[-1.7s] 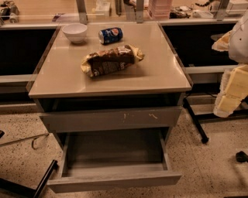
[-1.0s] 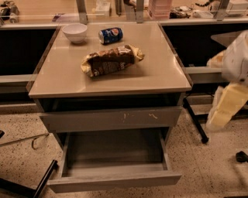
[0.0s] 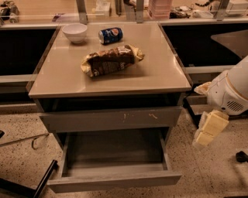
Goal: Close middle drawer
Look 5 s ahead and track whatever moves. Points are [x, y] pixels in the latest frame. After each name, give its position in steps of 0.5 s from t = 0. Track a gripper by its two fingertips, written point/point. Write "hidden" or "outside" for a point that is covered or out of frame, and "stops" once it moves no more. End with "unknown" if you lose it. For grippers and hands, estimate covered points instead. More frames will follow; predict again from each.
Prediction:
robot gripper: [195, 90]/[197, 147] [187, 102]/[188, 155] [180, 114]/[179, 164] [172, 126]/[170, 172] [163, 136]/[161, 181] [156, 145]/[154, 190] [153, 149]/[152, 194] [150, 154]/[150, 196] [143, 163]/[146, 196] [141, 170]/[143, 196] [139, 174]/[141, 196]

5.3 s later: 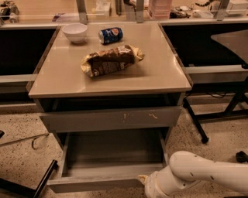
grey wooden drawer: [115, 161] [115, 161] [115, 160] [114, 159] [114, 157] [114, 149] [114, 149] [114, 143] stops
robot gripper: [138, 177]/[140, 196] [136, 180]/[138, 196] [136, 180]/[139, 196] [137, 177]/[140, 196] [139, 175]/[142, 196] [138, 160]/[140, 196] [138, 157]/[140, 194] [140, 144]/[142, 177] [138, 144]/[141, 177] [147, 149]/[146, 188] [159, 151]/[153, 193]

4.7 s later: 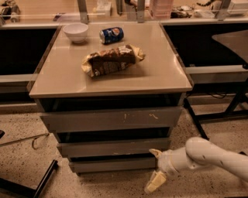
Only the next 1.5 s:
robot gripper: [150, 150]/[147, 191] [164, 151]/[156, 194] [179, 152]/[165, 196] [189, 153]/[170, 196]

